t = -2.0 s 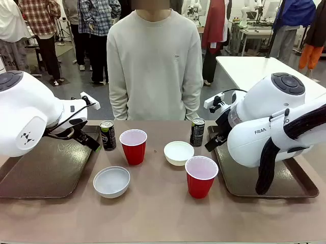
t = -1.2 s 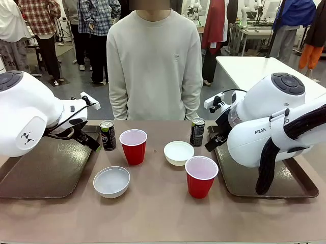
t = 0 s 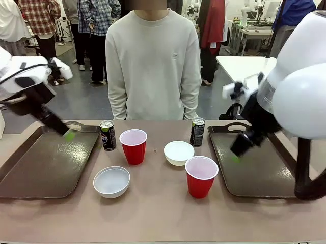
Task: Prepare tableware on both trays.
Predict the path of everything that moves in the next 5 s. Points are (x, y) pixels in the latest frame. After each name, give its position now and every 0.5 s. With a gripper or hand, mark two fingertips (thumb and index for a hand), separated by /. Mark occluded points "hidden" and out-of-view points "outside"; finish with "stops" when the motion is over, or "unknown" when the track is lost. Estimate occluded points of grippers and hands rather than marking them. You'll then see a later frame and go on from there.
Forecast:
red plastic cup: (133, 146) (133, 146) (133, 146) (133, 146) (133, 146) (133, 146) (133, 146) (133, 146) (133, 146) (137, 147) (139, 134)
hand on the left: outside outside outside outside outside outside outside (137, 109)/(136, 114) (144, 123)/(124, 129) (150, 140)/(123, 144) (152, 131)/(125, 136)
robot's left gripper: (70, 139)/(54, 128) (55, 156)/(41, 143) (47, 126)/(46, 128) (4, 138)/(21, 151) outside outside stops
robot's right gripper: (257, 148)/(236, 161) (267, 167)/(247, 183) (263, 176)/(257, 177) (312, 168)/(325, 148) outside outside outside outside outside (267, 106)/(245, 86) (238, 120)/(209, 117)

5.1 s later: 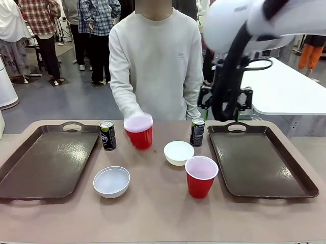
red plastic cup: (139, 131) (81, 106) (52, 141) stops
black soda can: (197, 132) (197, 132) (197, 132) hidden hidden hidden hidden (197, 132) (197, 132) (187, 118) (153, 62)
white bowl: (179, 153) (179, 153) (179, 153) (179, 153) (179, 153) (184, 152) (186, 147) (209, 135) (227, 131) (254, 126) (256, 136)
hand on the left: (152, 128)/(126, 133) (97, 102)/(66, 106) (67, 139)/(41, 146) (69, 102)/(66, 108) outside outside outside outside outside outside outside
hand on the right: outside outside outside outside outside outside outside (176, 110)/(181, 115) (188, 121)/(209, 121) (179, 118)/(191, 116) (143, 60)/(157, 57)
robot's right gripper: (232, 122)/(204, 120) (226, 121)/(198, 119) (206, 132)/(182, 129) (203, 153)/(187, 153) (201, 151)/(190, 151) (197, 153)/(197, 153) (201, 146)/(200, 146) (231, 132)/(231, 132) (238, 132)/(238, 132) (277, 126)/(277, 126) (272, 139)/(272, 139)

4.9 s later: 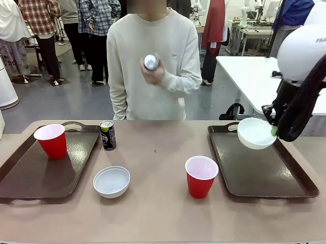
black soda can: (151, 63) (157, 60) (227, 117) (244, 127) (254, 133) stops
white bowl: (257, 133) (249, 145) (258, 156) (261, 164) (254, 158) (244, 154) (251, 161) (259, 164) stops
hand on the right: (142, 60)/(156, 54) (147, 60)/(160, 68) (217, 113)/(232, 115) (233, 117)/(252, 117) (239, 106)/(240, 112) outside outside outside outside outside outside
robot's right gripper: (275, 135)/(275, 135) (266, 147)/(266, 147) (280, 159)/(280, 159) (294, 165)/(293, 165) (273, 160)/(273, 160) (265, 156)/(257, 155) (274, 157)/(255, 155) (279, 153)/(253, 151) (275, 136)/(249, 132) outside/(313, 119) outside

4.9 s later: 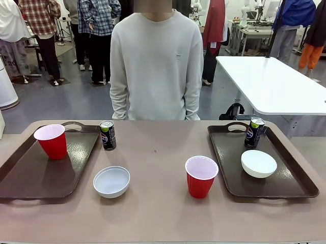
black soda can: (108, 135) (108, 135) (108, 135) (108, 135) (107, 136) (121, 118) (148, 77) (152, 61) (151, 64) hidden (80, 138)
hand on the left: outside (125, 120)/(119, 125) (125, 105)/(123, 111) (120, 129)/(99, 137) (117, 134)/(101, 139) (131, 119)/(116, 122) (158, 78)/(140, 81) (161, 60)/(145, 56) (161, 66)/(153, 68) (112, 111)/(96, 114) (90, 134)/(74, 135)
robot's left gripper: outside outside outside outside outside (20, 131)/(9, 140) (69, 145)/(44, 143) (102, 150)/(78, 145) (98, 148)/(74, 144) (104, 163)/(82, 157) (69, 163)/(43, 158)
robot's right gripper: outside outside (322, 129)/outside outside stops

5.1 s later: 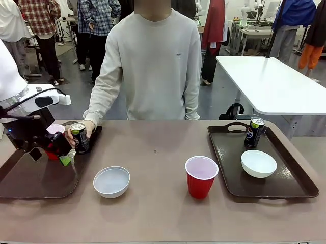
red plastic cup: (201, 176) (201, 176) (201, 176) (201, 176) (201, 176) (201, 176) (201, 176) (201, 176) (201, 176) (201, 176) (203, 170)
greyish white bowl: (112, 182) (112, 182) (112, 182) (112, 182) (112, 182) (110, 170) (107, 155) (79, 147) (55, 143) (49, 141) (48, 157)
hand on the right: outside outside outside outside outside outside outside outside (180, 119)/(191, 128) (188, 170)/(222, 180) (188, 166)/(218, 173)
robot's left gripper: (66, 163)/(41, 159) (70, 164)/(45, 159) (96, 164)/(73, 160) (105, 171)/(89, 168) (105, 173)/(97, 171) (103, 174)/(100, 174) (99, 162)/(98, 161) (63, 138)/(62, 139) (34, 142)/(33, 142) (33, 142)/(32, 142) (35, 158)/(34, 158)

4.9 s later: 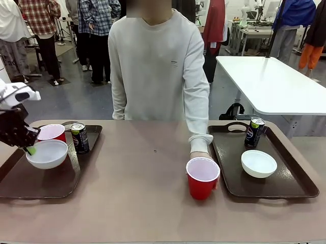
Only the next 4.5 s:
red plastic cup: (202, 178) (206, 138) (235, 136) (237, 139) stops
greyish white bowl: (47, 154) (50, 169) stops
hand on the right: (187, 173)/(217, 182) (193, 134)/(221, 139) (221, 134)/(250, 135) (218, 136)/(244, 129) outside outside outside outside outside outside
robot's left gripper: (33, 153)/(32, 153) (47, 166)/(28, 166) (42, 157)/(27, 157) (27, 141)/(3, 143) (18, 138)/outside (19, 140)/outside (12, 144)/outside outside outside outside

